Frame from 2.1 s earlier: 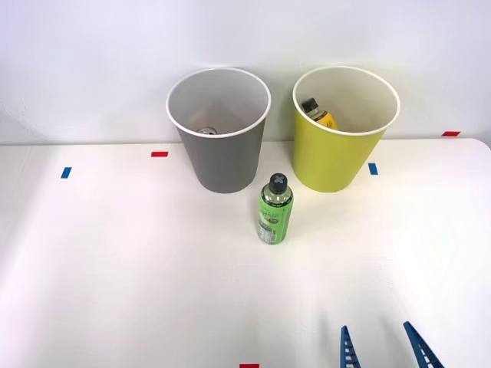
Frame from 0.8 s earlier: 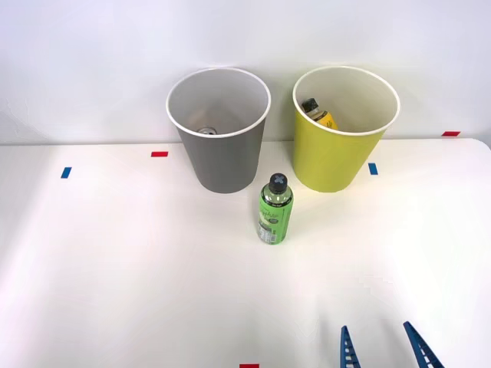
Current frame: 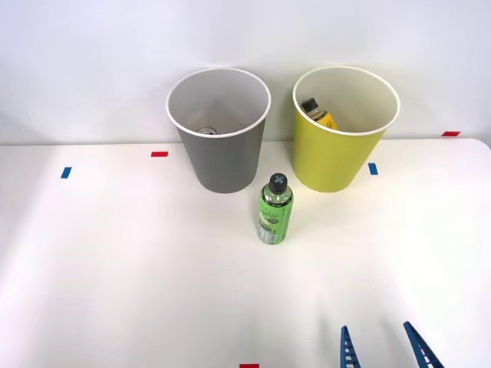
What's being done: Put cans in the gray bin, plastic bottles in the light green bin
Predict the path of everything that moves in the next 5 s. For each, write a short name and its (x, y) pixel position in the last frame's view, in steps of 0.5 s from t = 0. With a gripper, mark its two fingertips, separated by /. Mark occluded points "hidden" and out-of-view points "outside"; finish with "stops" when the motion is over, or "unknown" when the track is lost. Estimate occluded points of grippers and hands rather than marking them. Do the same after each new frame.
green-labeled plastic bottle: (275, 211) (275, 211) (275, 211) (275, 211) (275, 211) (275, 211) (275, 211) (275, 211) (275, 210) (276, 205) (287, 183)
robot's right gripper: (348, 330)/(405, 326) (348, 330)/(405, 326) (345, 340)/(401, 335) (332, 328)/(388, 307) (308, 289)/(361, 266) (275, 247)/(324, 227) (252, 216)/(297, 198) (245, 198)/(289, 182) (255, 195)/(278, 186) (261, 191)/(269, 188) (270, 179)/(279, 176)

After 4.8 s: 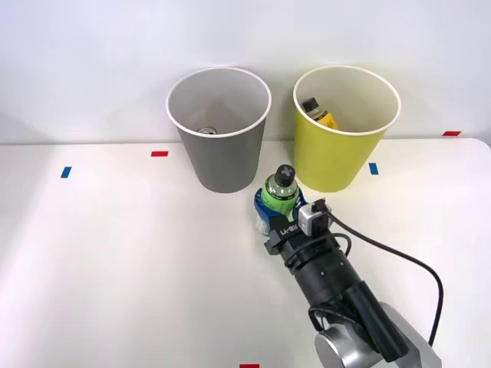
green-labeled plastic bottle: (277, 202) (303, 154) (329, 107) (349, 57) (363, 32) (367, 29) (361, 62) (349, 98) (341, 111) (337, 117) (336, 120)
robot's right gripper: (266, 186)/(274, 183) (288, 151)/(298, 148) (317, 83)/(327, 82) (340, 22)/(350, 23) (367, 4)/(377, 5) (363, 6)/(373, 7) (344, 7)/(376, 8) outside (335, 25)/(394, 24) (366, 107)/(427, 107) (372, 182)/(431, 182)

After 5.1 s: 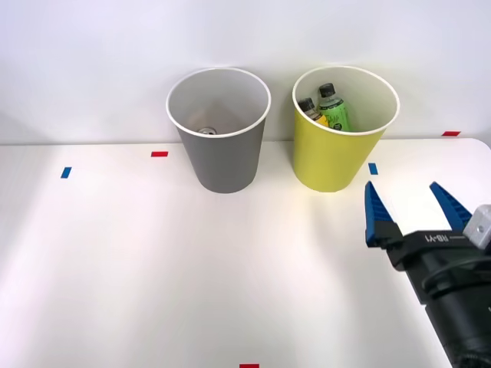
robot's right gripper: (373, 190)/(433, 191) (384, 231)/(444, 233) (393, 252)/(455, 253) (384, 274)/(445, 277) (367, 291)/(421, 296) (353, 307)/(403, 308) (345, 323)/(395, 320) (350, 319)/(407, 316) (352, 321)/(411, 319) stops

